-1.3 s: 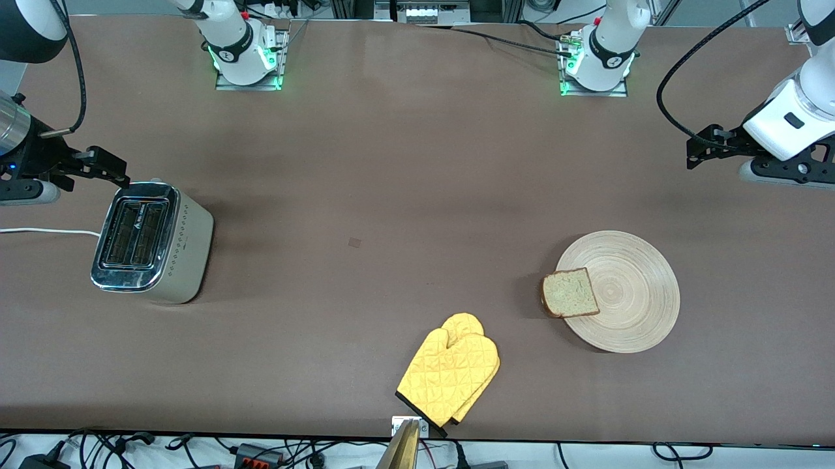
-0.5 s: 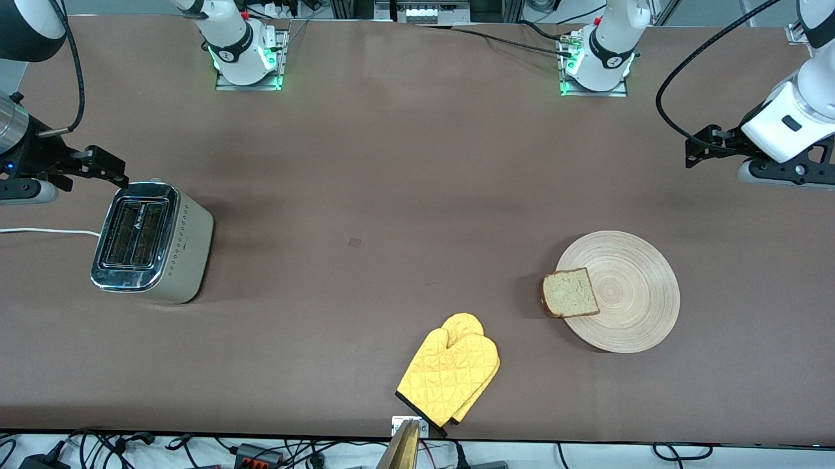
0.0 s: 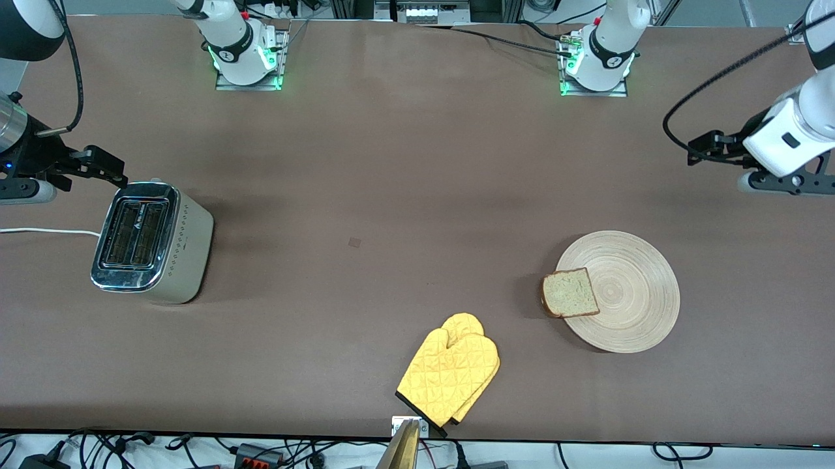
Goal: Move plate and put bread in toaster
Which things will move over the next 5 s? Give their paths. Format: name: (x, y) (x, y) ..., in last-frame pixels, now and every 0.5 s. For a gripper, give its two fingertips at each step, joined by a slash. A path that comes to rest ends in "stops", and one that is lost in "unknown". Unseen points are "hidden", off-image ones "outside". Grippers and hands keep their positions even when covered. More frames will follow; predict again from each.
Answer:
round wooden plate: (617, 290) (617, 290) (617, 290) (617, 290) (617, 290) (614, 292) (580, 293) (503, 284) (420, 274) (392, 269) (389, 268)
slice of bread: (570, 293) (570, 293) (570, 293) (570, 293) (570, 293) (564, 292) (528, 292) (453, 285) (371, 277) (345, 273) (342, 272)
robot's left gripper: (691, 161)/(741, 165) (709, 216)/(753, 216) (717, 260)/(737, 257) (682, 281)/(690, 280) (660, 282)/(665, 283) (653, 285)/(654, 286) (626, 289)/(626, 290) (546, 284)/(548, 285) (455, 268)/(457, 268) (430, 256)/(433, 257) (441, 264)/(458, 266)

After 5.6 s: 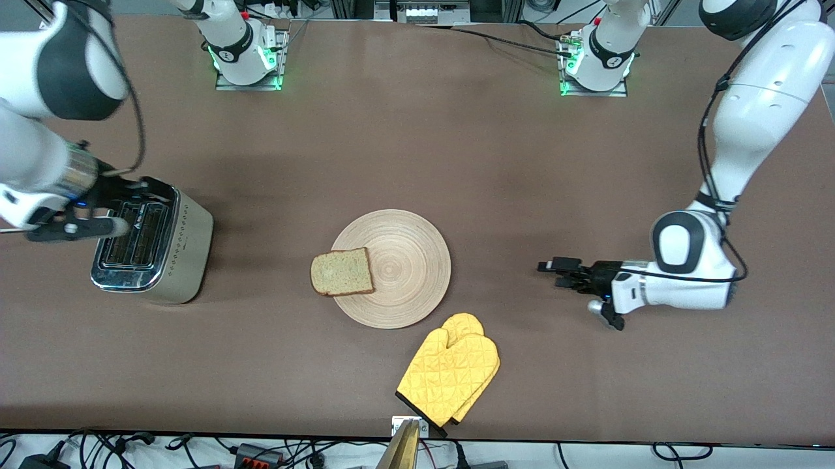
slice of bread: (342, 272) (342, 272) (342, 272) (342, 272) (342, 272) (342, 272) (342, 272) (342, 272) (344, 273) (332, 280) (274, 248)
robot's left gripper: (541, 266)/(557, 281) (626, 242)/(653, 261) (685, 207)/(736, 221) (708, 189)/(762, 195) (711, 168)/(766, 172) (703, 160)/(758, 166) (707, 164)/(762, 170) (706, 167)/(761, 173) (705, 167)/(760, 172) (699, 166)/(754, 172) (698, 166)/(753, 172)
robot's right gripper: (125, 207)/(172, 203) (235, 227)/(270, 226) (277, 251)/(304, 254) (293, 254)/(314, 256) (295, 262)/(315, 260) (298, 267)/(318, 263) (308, 275)/(324, 271) (313, 274)/(324, 271) (318, 274)/(321, 273) (309, 281)/(312, 280) (251, 249)/(254, 248)

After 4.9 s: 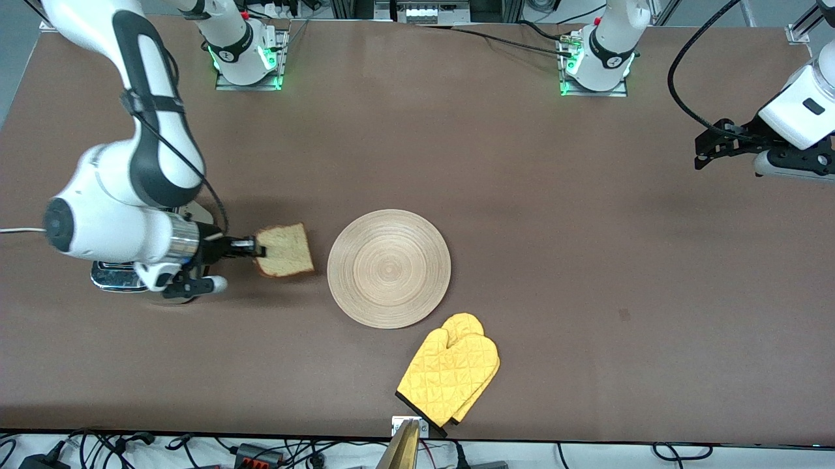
slice of bread: (283, 250) (194, 232) (149, 226) (132, 227) (127, 234) (134, 243) (138, 242) (143, 237) stops
robot's right gripper: (260, 252)/(263, 252) (158, 233)/(162, 232) (87, 223)/(92, 223) (93, 231)/(98, 230) (104, 235)/(109, 234) (115, 252)/(119, 251) (112, 254)/(138, 252) (95, 235)/(148, 232) (84, 218)/(137, 215) (88, 230)/(143, 225) (67, 215)/(120, 213)

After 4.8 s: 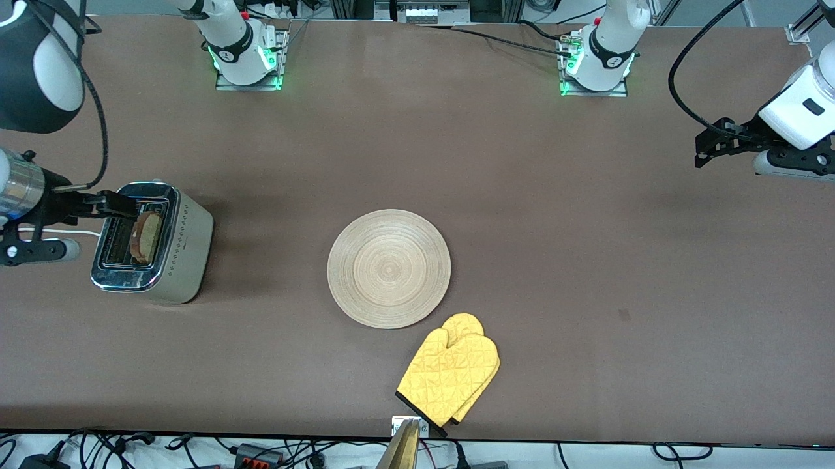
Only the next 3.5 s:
robot's right gripper: (78, 219)/(132, 216) (50, 208)/(98, 208) (53, 193)/(102, 193) (56, 201)/(107, 199) (51, 185)/(102, 184) (55, 180)/(105, 180) (57, 178)/(106, 180) (65, 179)/(114, 181)

